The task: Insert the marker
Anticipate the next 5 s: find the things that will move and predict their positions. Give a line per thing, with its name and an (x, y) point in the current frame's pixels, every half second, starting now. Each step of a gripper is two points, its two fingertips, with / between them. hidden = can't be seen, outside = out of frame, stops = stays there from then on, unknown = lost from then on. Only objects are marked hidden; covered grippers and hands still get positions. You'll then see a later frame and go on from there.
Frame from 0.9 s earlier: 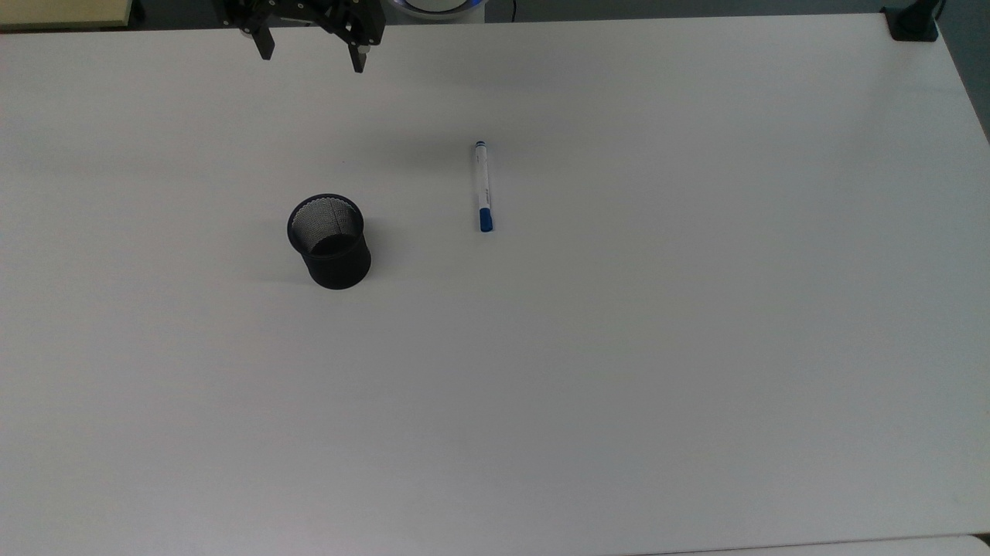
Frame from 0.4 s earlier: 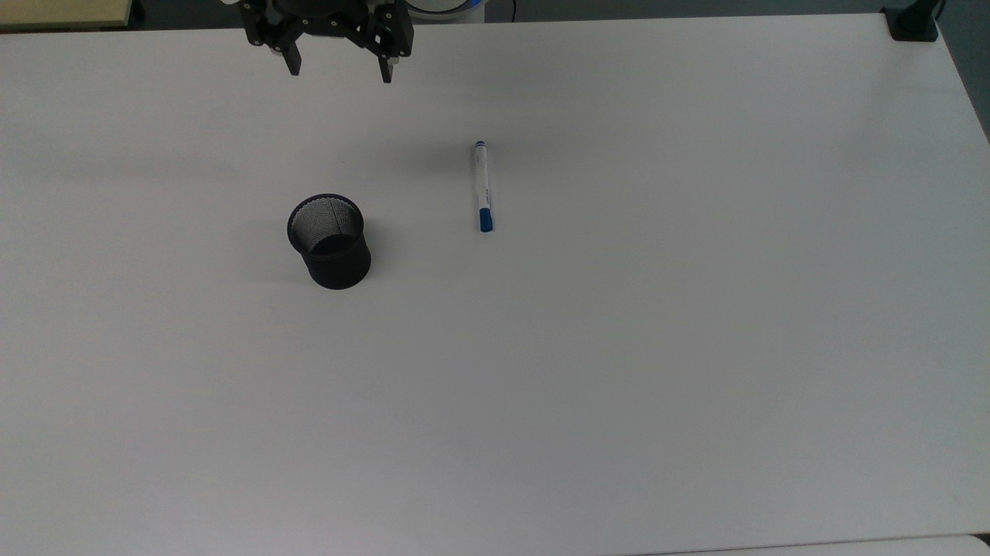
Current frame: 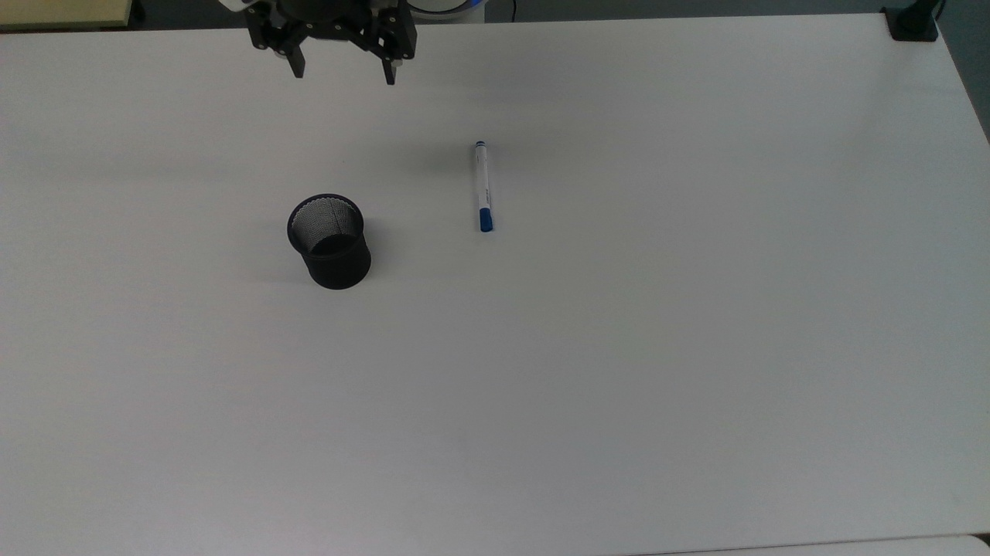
white marker with blue cap: (483, 187) (483, 187) (483, 187) hidden hidden hidden hidden (415, 179) (321, 194) (287, 226) (300, 237)
gripper: (307, 73)/(389, 79) (401, 130)/(474, 126) (437, 171)/(490, 166) (464, 198)/(494, 195) (475, 219)/(502, 217) (484, 219)/(496, 218) (482, 221)/(494, 220) (416, 194)/(431, 194) (297, 206)/(313, 209) (255, 238)/(270, 242) (278, 246)/(293, 250)

